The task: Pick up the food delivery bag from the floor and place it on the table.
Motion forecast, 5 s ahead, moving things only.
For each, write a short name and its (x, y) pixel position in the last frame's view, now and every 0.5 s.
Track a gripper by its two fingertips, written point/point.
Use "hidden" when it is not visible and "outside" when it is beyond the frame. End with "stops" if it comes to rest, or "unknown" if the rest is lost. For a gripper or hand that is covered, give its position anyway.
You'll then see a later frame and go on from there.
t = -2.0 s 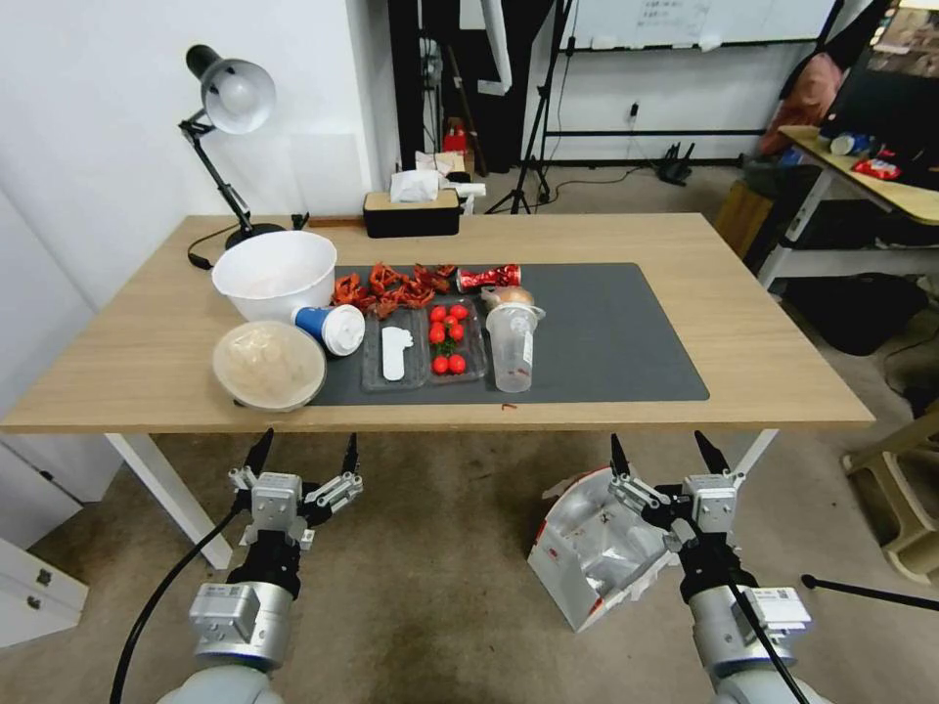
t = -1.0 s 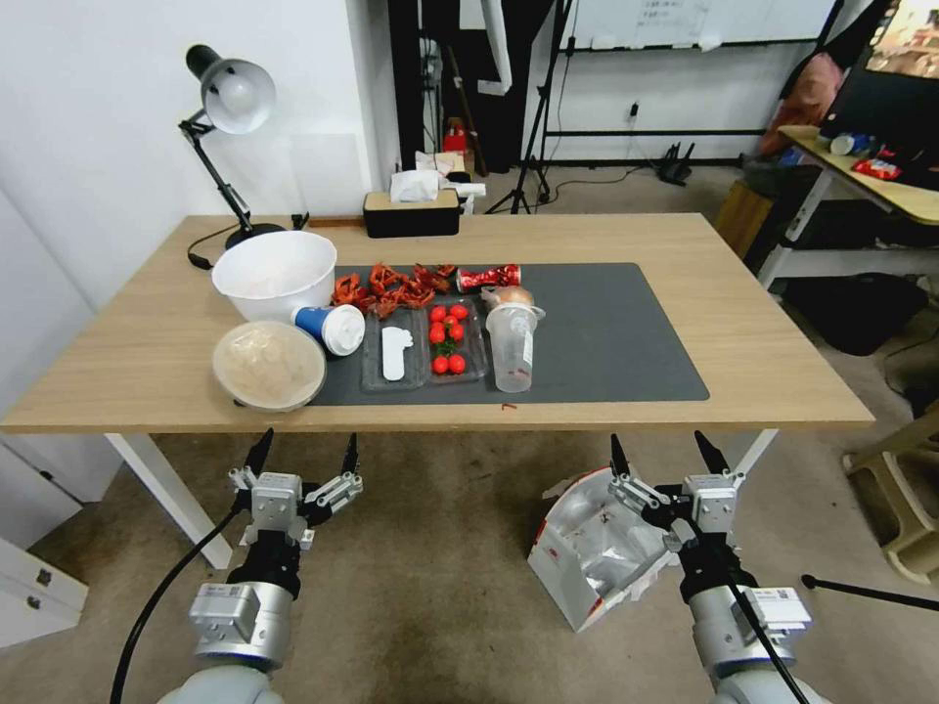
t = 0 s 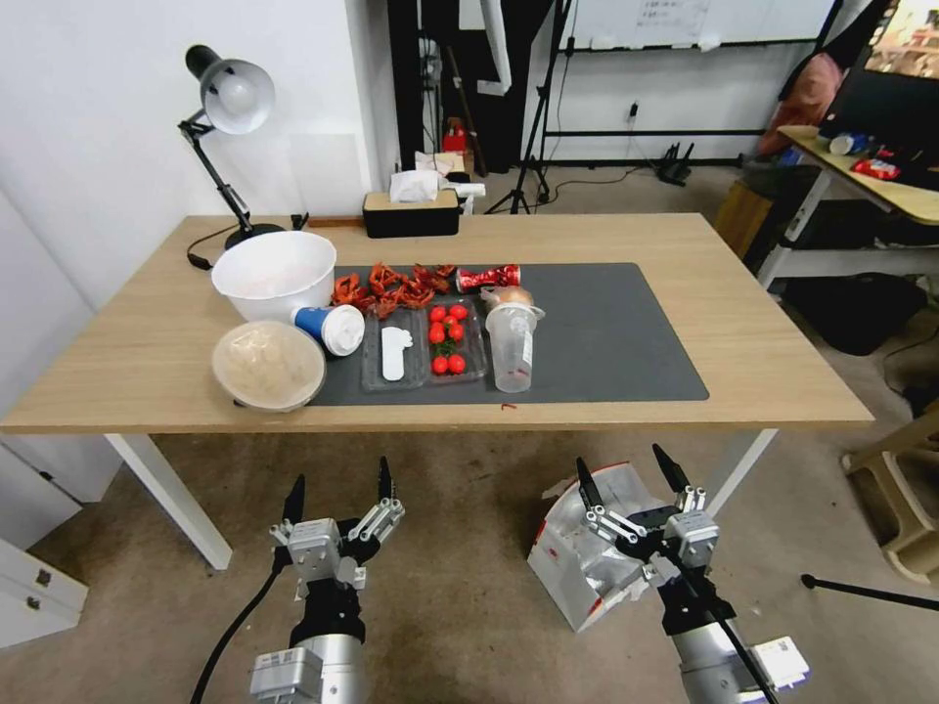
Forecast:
white and red delivery bag: (603, 544) (603, 544) (604, 542) (607, 539) (609, 534) (612, 530) (614, 527) (616, 523) (619, 518) (622, 513) (625, 508)

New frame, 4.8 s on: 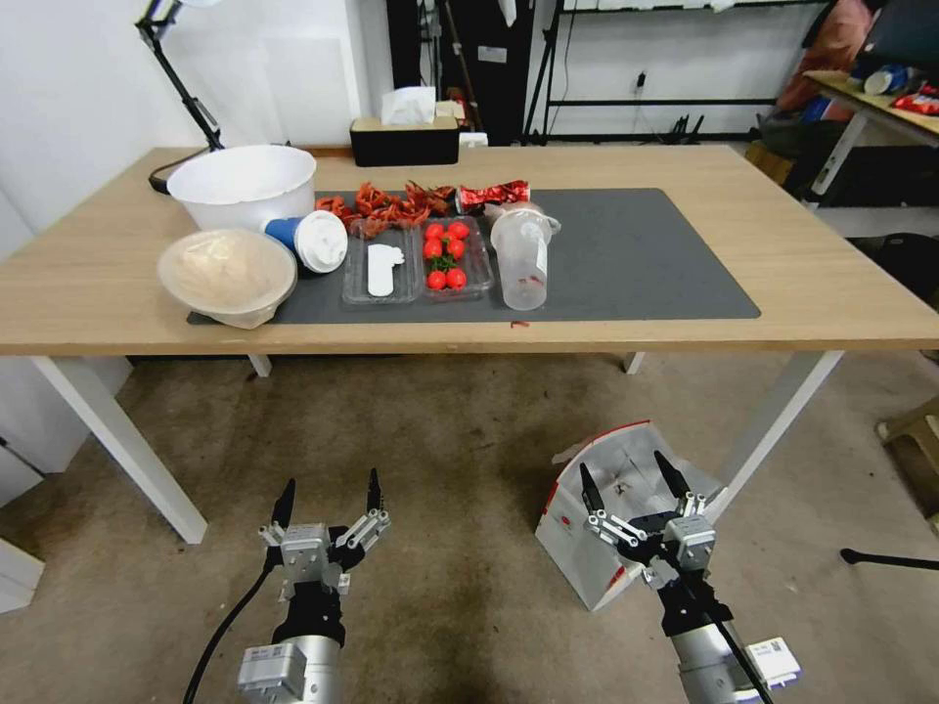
white and red delivery bag: (624, 510) (628, 505) (630, 500) (632, 496) (635, 491) (638, 486) (642, 480) (646, 475) (649, 469) stops
robot's right gripper: (656, 454)/(584, 467) (658, 457)/(586, 468) (658, 458)/(586, 470) (660, 460)/(588, 471) (660, 460)/(588, 471) (660, 460)/(588, 471) (664, 458)/(591, 470) (666, 459)/(593, 470) (667, 460)/(594, 470) (667, 460)/(594, 470) (684, 451)/(609, 456)

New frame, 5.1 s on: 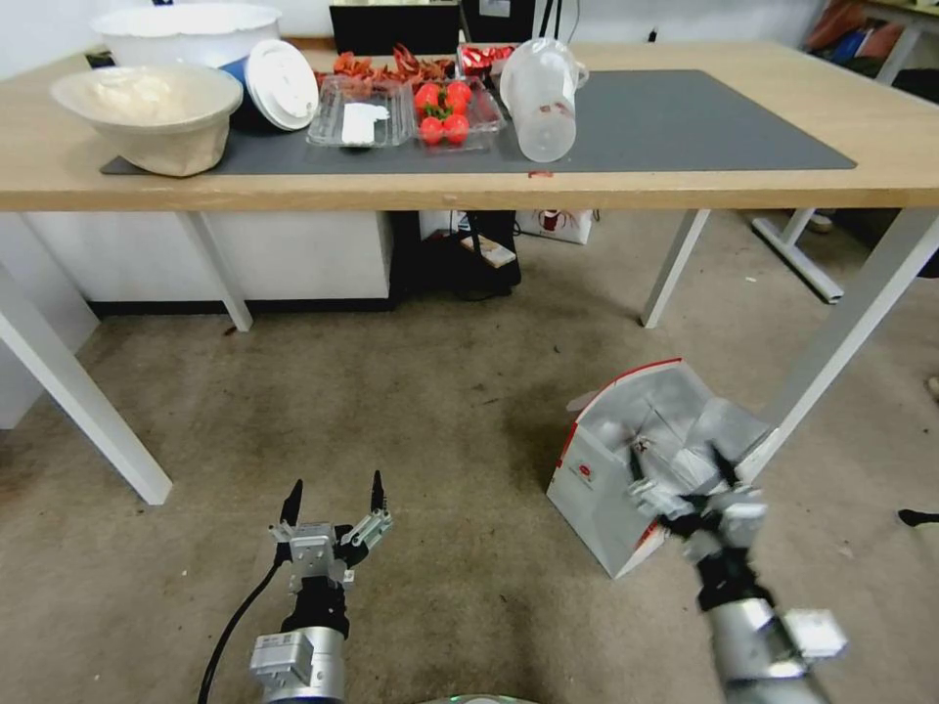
white and red delivery bag: (653, 463) (653, 464) (653, 465) (653, 465) (653, 465) (654, 463) (640, 461) (622, 503) (634, 544) (631, 569) (624, 577)
robot's right gripper: (709, 442)/(632, 441) (790, 477)/(717, 445) (767, 476)/(704, 440) (740, 491)/(684, 454) (726, 492)/(694, 470) (709, 474)/(709, 474) (693, 452)/(693, 452) (642, 429)/(642, 429) (632, 463)/(632, 463) (637, 489)/(637, 489) (631, 505)/(631, 505)

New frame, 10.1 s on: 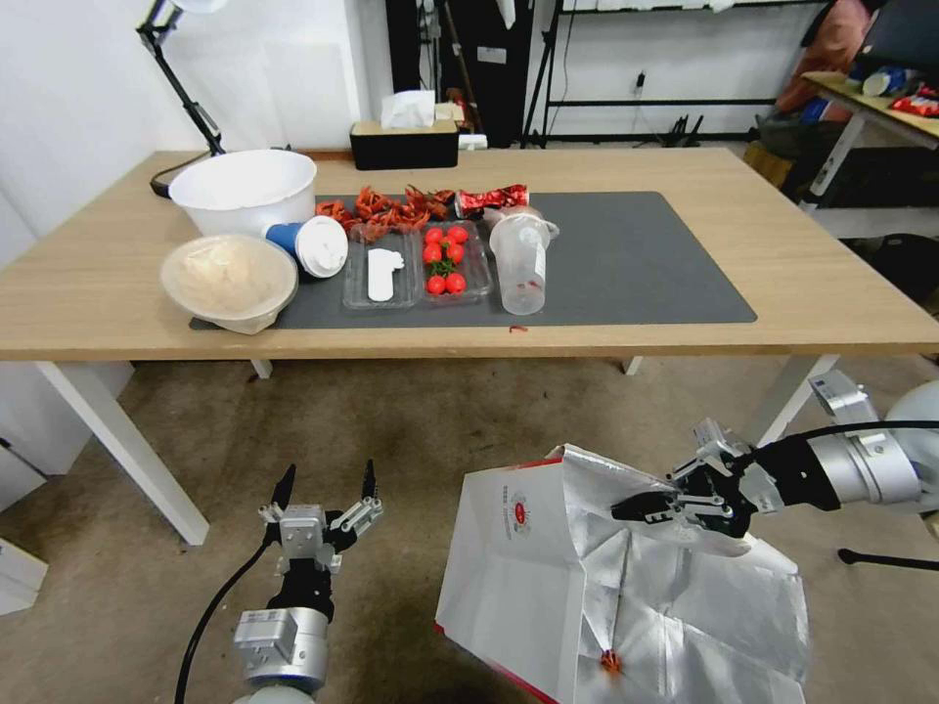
white and red delivery bag: (622, 587) (621, 587) (621, 587) (621, 588) (621, 588) (620, 588) (618, 590) (618, 590) (618, 590) (614, 592) (596, 571)
robot's right gripper: (618, 516)/(618, 516) (617, 516)/(617, 516) (616, 516)/(616, 517) (616, 518)/(616, 518) (616, 519)/(616, 519) (615, 520)/(615, 520) (613, 523)/(614, 523) (613, 521)/(613, 521) (613, 522)/(613, 522) (609, 528)/(609, 528) (599, 512)/(599, 512)

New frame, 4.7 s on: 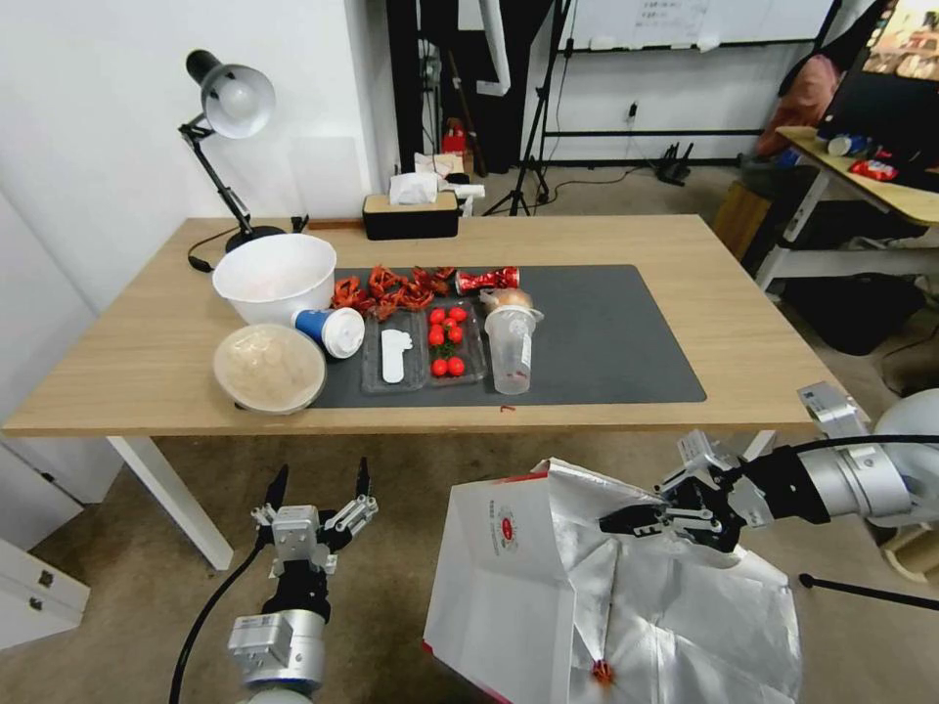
white and red delivery bag: (612, 594) (585, 555) (546, 437) (564, 308) (641, 233) (660, 238) (662, 256) (662, 259) (661, 264) (661, 269) (663, 272)
robot's right gripper: (606, 528)/(606, 529) (593, 490)/(593, 490) (578, 352)/(577, 353) (631, 195)/(631, 194) (719, 177)/(719, 177) (719, 201)/(718, 201) (725, 231)/(725, 231) (729, 238)/(729, 237) (731, 245)/(726, 241) (736, 253)/(708, 227) (750, 257)/(702, 216)

